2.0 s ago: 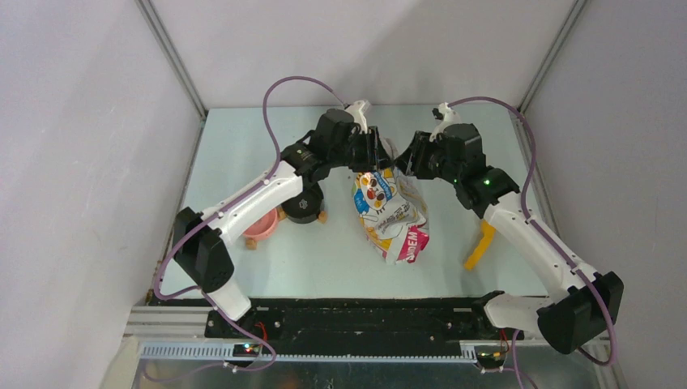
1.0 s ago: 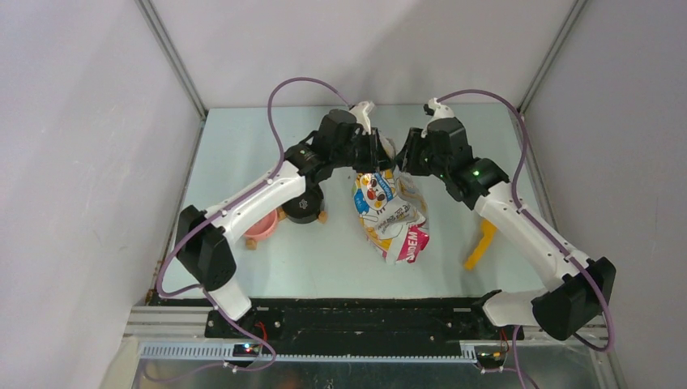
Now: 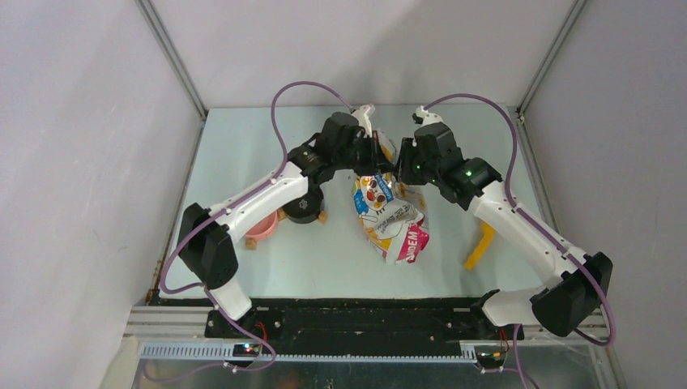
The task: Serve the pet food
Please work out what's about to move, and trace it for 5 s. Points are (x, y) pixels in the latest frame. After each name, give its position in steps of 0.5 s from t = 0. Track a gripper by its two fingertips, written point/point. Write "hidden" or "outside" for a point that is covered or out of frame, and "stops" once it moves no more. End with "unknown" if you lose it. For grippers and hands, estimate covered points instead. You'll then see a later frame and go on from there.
robot's left gripper: (392, 168)/(392, 168) (394, 168)/(394, 168) (394, 171)/(394, 171) (393, 172)/(393, 172) (390, 176)/(390, 176) (393, 177)/(393, 177) (392, 177)/(392, 177) (388, 178)/(388, 178) (384, 182)/(384, 182) (382, 183)/(382, 183) (370, 183)/(375, 183)
robot's right gripper: (394, 171)/(401, 172) (403, 169)/(403, 169) (411, 173)/(411, 173) (402, 160)/(414, 160) (397, 160)/(407, 160) (401, 159)/(403, 159) (402, 152)/(407, 152) (406, 169)/(411, 169) (407, 163)/(408, 163) (399, 162)/(399, 162) (377, 162)/(377, 162)

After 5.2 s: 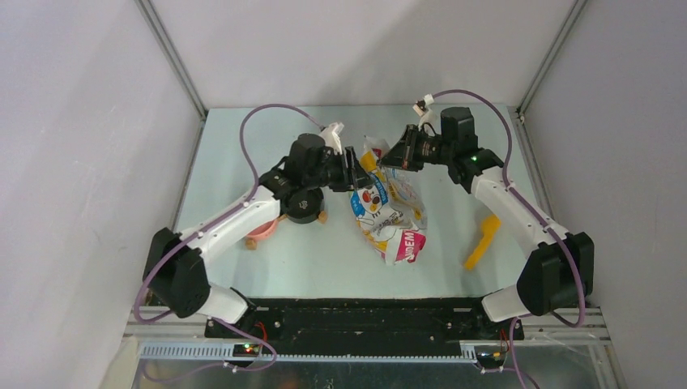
robot's left gripper: (364, 181)/(373, 180) (369, 168)/(380, 167) (374, 173)/(382, 172) (379, 171)/(385, 170) (384, 171)/(384, 171) stops
robot's right gripper: (377, 162)/(377, 162) (378, 162)/(378, 162) (380, 160)/(389, 164) (392, 169)/(404, 169) (387, 172)/(399, 172) (382, 164)/(397, 163) (384, 163)/(397, 162) (383, 164)/(396, 163) (388, 165)/(393, 165) (407, 177)/(407, 177) (408, 173)/(416, 173)

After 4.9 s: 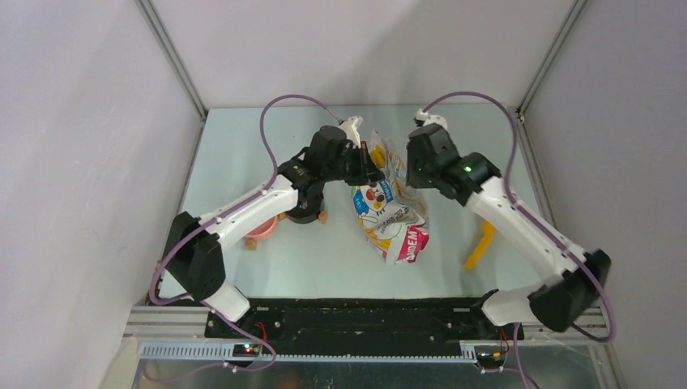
robot's right gripper: (408, 176)/(416, 176) (389, 167)/(398, 166) (388, 170)/(398, 169) (391, 168)/(400, 167) (388, 171)/(397, 170) (391, 172)/(392, 172) (400, 170)/(400, 170) (397, 171)/(397, 171) (397, 170)/(397, 170) (397, 171)/(397, 171) (388, 165)/(399, 165)

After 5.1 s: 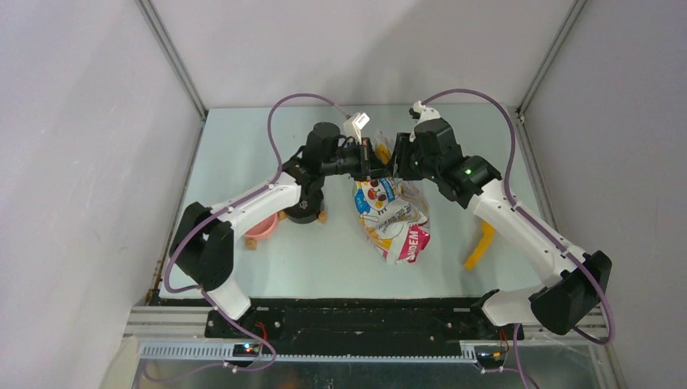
robot's right gripper: (389, 165)/(399, 165) (392, 168)/(401, 167) (393, 172)/(399, 170) (391, 173)/(395, 172) (399, 165)/(399, 165) (407, 161)/(410, 160) (389, 166)/(399, 165) (396, 167)/(404, 166) (390, 168)/(397, 167) (385, 167)/(393, 165) (388, 171)/(396, 169)

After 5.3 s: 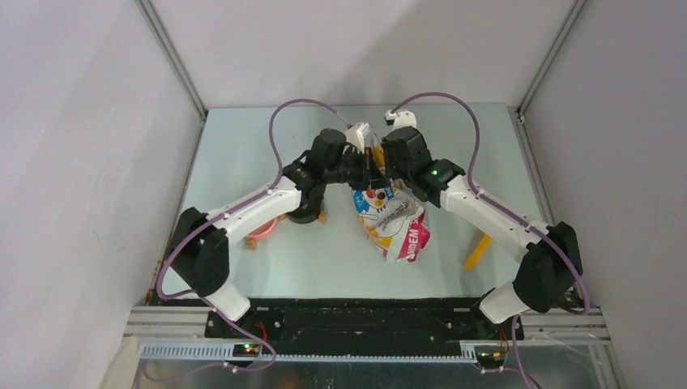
printed pet food bag: (392, 207) (391, 204) (390, 200) (390, 201) (390, 202) (386, 208) (378, 219) (378, 224) stops
robot's left gripper: (391, 184)/(391, 184) (380, 173)/(381, 173) (355, 142)/(373, 152) (371, 134)/(379, 154) (383, 143)/(383, 144) (373, 153)/(373, 153) (349, 177)/(349, 177) (348, 187)/(348, 187) stops
robot's right gripper: (388, 162)/(394, 160) (397, 147)/(407, 146) (391, 167)/(400, 165) (391, 167)/(401, 165) (392, 163)/(402, 162) (398, 154)/(410, 153) (382, 175)/(392, 170) (376, 190)/(386, 184) (380, 193)/(390, 188) (379, 198)/(388, 192) (379, 202)/(388, 197)

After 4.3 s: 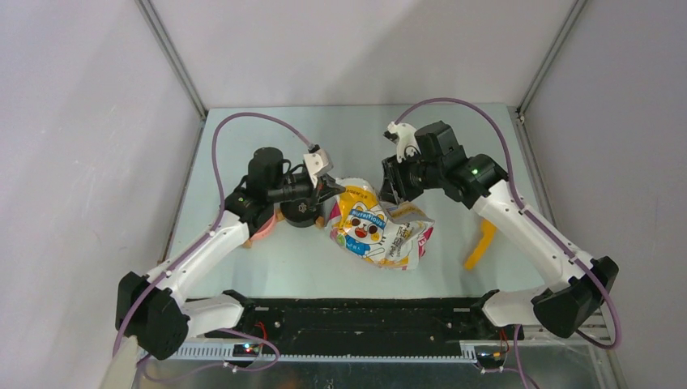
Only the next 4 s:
robot's left gripper: (346, 189)/(346, 189) (346, 190)/(346, 190) (345, 192)/(345, 192) (331, 209)/(331, 209) stops
robot's right gripper: (380, 197)/(389, 191) (377, 201)/(386, 196) (390, 197)/(400, 192) (381, 199)/(389, 193) (366, 216)/(373, 208) (366, 220)/(373, 213) (367, 224)/(373, 217) (370, 220)/(377, 213) (374, 212)/(382, 206)

